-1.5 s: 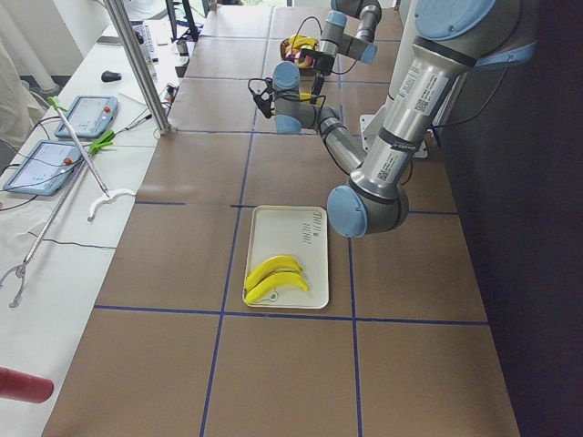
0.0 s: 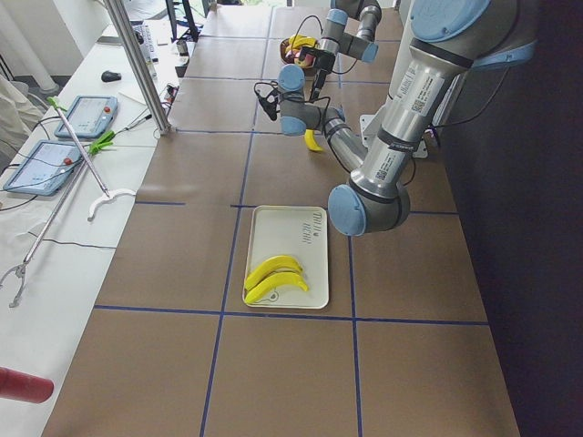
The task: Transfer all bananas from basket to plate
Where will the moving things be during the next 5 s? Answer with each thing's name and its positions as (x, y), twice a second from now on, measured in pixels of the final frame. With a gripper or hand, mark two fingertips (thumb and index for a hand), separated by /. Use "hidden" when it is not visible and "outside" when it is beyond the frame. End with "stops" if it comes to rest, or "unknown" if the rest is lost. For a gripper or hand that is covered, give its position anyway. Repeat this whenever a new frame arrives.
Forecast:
yellow banana: (312, 139) (320, 137) (328, 136) (332, 135) (332, 135) (332, 135) (329, 136) (321, 138) (296, 171) (273, 209) (272, 223)
robot's left gripper: (287, 110)/(285, 108) (286, 112)/(286, 112) (288, 116)/(287, 114) (298, 128)/(285, 112) (319, 135)/(309, 121) (328, 140)/(320, 127) (326, 140)/(322, 134) (319, 139)/(316, 134) (281, 173)/(279, 166) (259, 225)/(258, 217) (256, 240)/(255, 231)
robot's right gripper: (314, 101)/(311, 104) (312, 98)/(309, 101) (309, 94)/(307, 97) (302, 84)/(301, 86) (297, 74)/(295, 74) (296, 68)/(294, 68) (296, 67)/(294, 67) (296, 67)/(294, 67) (291, 65)/(289, 63) (288, 54)/(284, 50) (290, 44)/(286, 39)

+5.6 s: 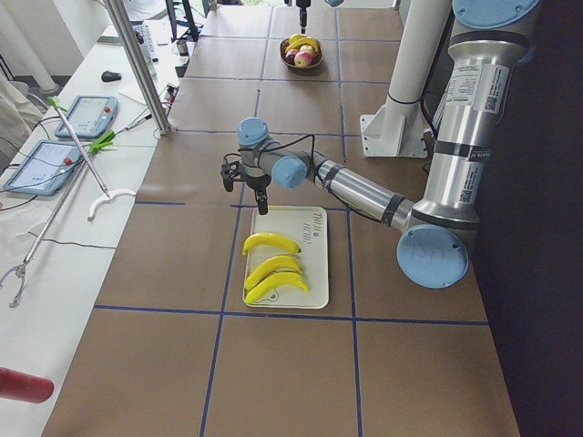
yellow banana: (304, 42) (304, 42) (304, 42) (304, 42) (303, 43) (302, 44) (300, 38) (295, 43) (286, 59) (277, 75) (282, 90)
robot's left gripper: (264, 213)/(260, 192) (265, 209)/(261, 187) (265, 208)/(261, 186) (265, 206)/(261, 184) (265, 206)/(261, 184) (265, 206)/(261, 184) (266, 204)/(261, 182) (268, 181)/(262, 160) (277, 152)/(269, 133) (282, 125)/(273, 106) (282, 111)/(271, 93)
robot's right gripper: (304, 34)/(302, 27) (304, 39)/(306, 33) (306, 42)/(309, 36) (308, 44)/(310, 39) (309, 46)/(311, 41) (309, 46)/(310, 42) (307, 38)/(308, 35) (300, 38)/(300, 36) (289, 54)/(288, 52) (283, 75)/(282, 73) (287, 97)/(286, 95)

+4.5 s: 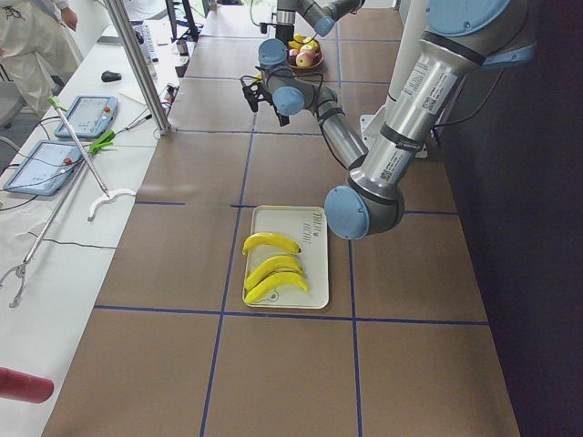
yellow banana: (277, 75) (282, 90) (286, 106) (291, 106) (292, 107) (293, 107) (292, 113) (290, 127) (287, 142) (285, 164) (283, 206)
hand on the left: outside outside (5, 56)/(7, 61) outside outside outside (14, 59)/(17, 66) (30, 51)/(34, 58) (46, 42)/(50, 50) (57, 36)/(61, 44) (55, 36)/(59, 43)
hand on the right: (69, 25)/(75, 30) (64, 24)/(70, 29) (59, 23)/(64, 27) (39, 22)/(45, 26) (43, 24)/(49, 28) (49, 26)/(55, 31) (55, 26)/(61, 31) (62, 22)/(68, 27) (68, 19)/(74, 24) stops
robot's left gripper: (282, 125)/(273, 106) (282, 111)/(271, 93) (281, 113)/(269, 95) (282, 115)/(271, 97) (285, 116)/(275, 100) (284, 114)/(279, 107) (283, 114)/(279, 108) (282, 116)/(279, 110) (279, 133)/(275, 127) (273, 175)/(270, 168) (271, 214)/(270, 207)
robot's right gripper: (283, 75)/(282, 73) (287, 97)/(286, 95) (295, 103)/(294, 100) (301, 104)/(300, 101) (303, 104)/(301, 101) (303, 104)/(302, 101) (305, 104)/(303, 100) (308, 100)/(304, 94) (303, 87)/(301, 82) (299, 80)/(296, 72) (300, 66)/(293, 58)

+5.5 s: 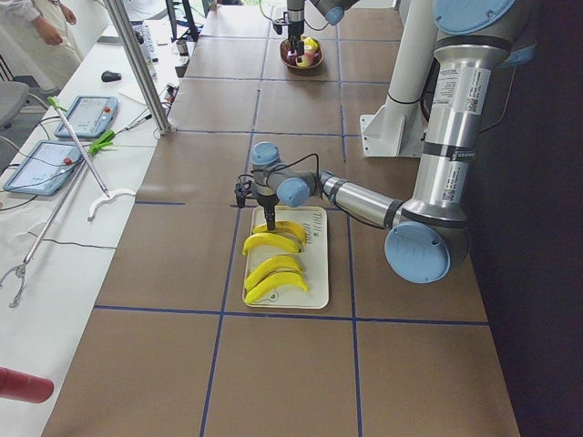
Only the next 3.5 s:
hand on the left: (58, 35)/(63, 42) (59, 36)/(64, 43) (60, 37)/(65, 43) (61, 38)/(65, 44) (58, 39)/(62, 46) (52, 42)/(56, 49) (42, 47)/(46, 56) (32, 53)/(36, 62)
robot's left gripper: (271, 229)/(270, 216) (263, 248)/(266, 225) (251, 287)/(262, 260) (261, 321)/(272, 290) (263, 323)/(274, 291) (268, 315)/(278, 284) stops
robot's right gripper: (300, 62)/(293, 54) (297, 50)/(290, 41) (299, 24)/(290, 17) (305, 6)/outside stops

